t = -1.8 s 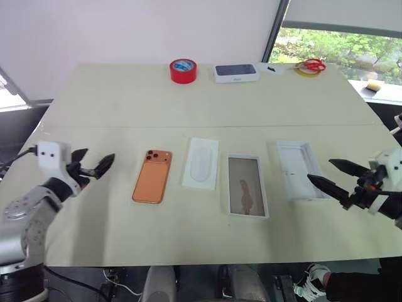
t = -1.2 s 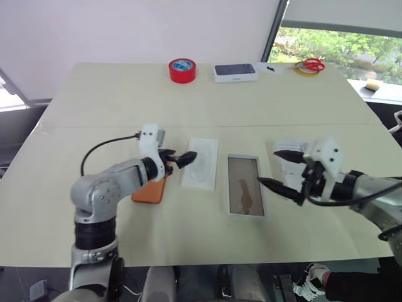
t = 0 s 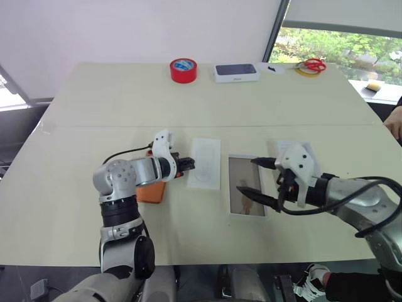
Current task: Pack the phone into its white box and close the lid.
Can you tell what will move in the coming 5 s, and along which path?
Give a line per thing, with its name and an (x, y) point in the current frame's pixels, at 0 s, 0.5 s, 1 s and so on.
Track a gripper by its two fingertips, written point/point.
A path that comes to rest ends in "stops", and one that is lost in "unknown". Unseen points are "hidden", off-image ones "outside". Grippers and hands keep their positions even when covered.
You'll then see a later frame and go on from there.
white paper insert: (204, 164) (198, 154) (192, 145) (184, 135) (197, 140) (204, 150) (211, 160) (215, 166) stops
white box base with brown interior: (247, 186) (247, 186) (243, 183) (224, 171) (218, 164) (217, 164) stops
left gripper: (194, 160)/(195, 167) (187, 150)/(187, 153) (180, 142)/(180, 144) (173, 133)/(172, 136) (186, 138)/(185, 140) (191, 141)/(190, 143) (196, 144)/(195, 147) (182, 147)/(183, 151) (158, 164)/(171, 175) (160, 164)/(172, 175) (138, 160)/(138, 163)
right gripper: (236, 187)/(251, 160) (242, 220)/(250, 192) (239, 219)/(241, 208) (223, 201)/(225, 192) (223, 187)/(225, 165) (226, 176)/(229, 160) (230, 165)/(232, 155) (222, 156)/(224, 153) (210, 155)/(211, 153) (209, 157)/(210, 155) (180, 160)/(181, 158)

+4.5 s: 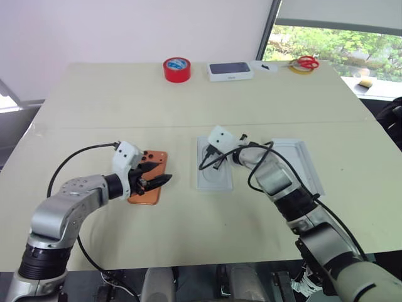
orange phone: (148, 177) (148, 177) (152, 177) (155, 177) (158, 177) (159, 175) (190, 150) (216, 160) (221, 162) stops
left gripper: (160, 164)/(172, 175) (138, 160)/(138, 163) (149, 166)/(148, 170) (160, 172)/(157, 176) (166, 181)/(164, 184) (165, 182)/(162, 185) (196, 156)/(193, 160) (220, 166)/(218, 170) (228, 166)/(225, 170) (212, 154)/(210, 157) (197, 163)/(196, 166)
right gripper: (209, 157)/(210, 155) (180, 160)/(181, 158) (176, 167)/(177, 164) (172, 173)/(172, 171) (168, 179)/(169, 176) (180, 171)/(181, 169) (222, 164)/(222, 162) (266, 170)/(266, 168) (264, 167)/(264, 165) (261, 169)/(261, 167) (245, 165)/(245, 163)

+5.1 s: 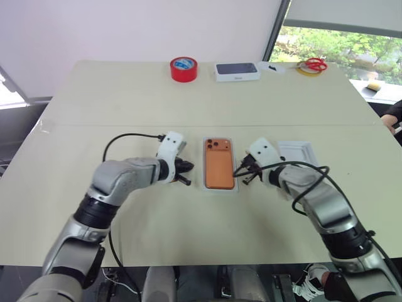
white box base with brown interior: (220, 164) (237, 174) (259, 186) (267, 191) stops
orange phone: (219, 164) (237, 173) (259, 186) (266, 191) stops
white box lid with orange phone picture: (301, 171) (304, 171) (307, 172) (307, 172) (307, 172) (313, 170) (293, 149) (259, 134) (225, 164) (238, 178) (252, 179)
left gripper: (194, 165)/(193, 167) (217, 174)/(216, 176) (240, 185)/(239, 187) (237, 185)/(236, 187) (220, 176)/(219, 178) (215, 178)/(214, 180) (210, 172)/(210, 174) (205, 162)/(205, 165) (209, 158)/(208, 161) (228, 169)/(227, 171) (244, 171)/(244, 173)
right gripper: (242, 164)/(242, 162) (254, 176)/(254, 174) (275, 188)/(275, 186) (284, 186)/(285, 184) (286, 175)/(287, 173) (287, 173)/(290, 172) (276, 152)/(280, 152) (252, 136)/(255, 136) (216, 164)/(220, 165) (236, 170)/(239, 170) (289, 157)/(291, 158)

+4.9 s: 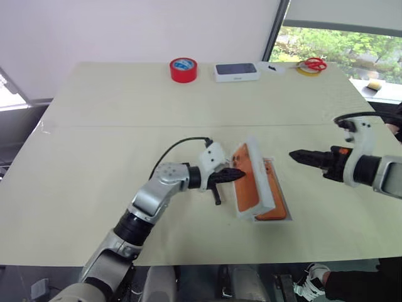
white box lid with orange phone picture: (252, 178) (251, 181) (252, 181) (262, 186) (269, 190) (271, 189) (268, 187) (268, 187) stops
left gripper: (246, 173)/(245, 175) (240, 164)/(239, 165) (229, 172)/(229, 174) (238, 178)/(237, 180) (245, 182)/(244, 184) (246, 182)/(246, 184) (244, 180)/(243, 182) (243, 180)/(242, 182) (239, 174)/(239, 176) (254, 178)/(254, 180) (216, 149)/(215, 151)
right gripper: (289, 154)/(291, 155) (291, 172)/(293, 171) (277, 175)/(278, 173) (280, 180)/(281, 178) (284, 183)/(285, 181) (284, 181)/(285, 179) (281, 179)/(282, 176) (281, 177)/(281, 175) (280, 177)/(281, 176) (274, 205)/(275, 203) (293, 164)/(293, 162)

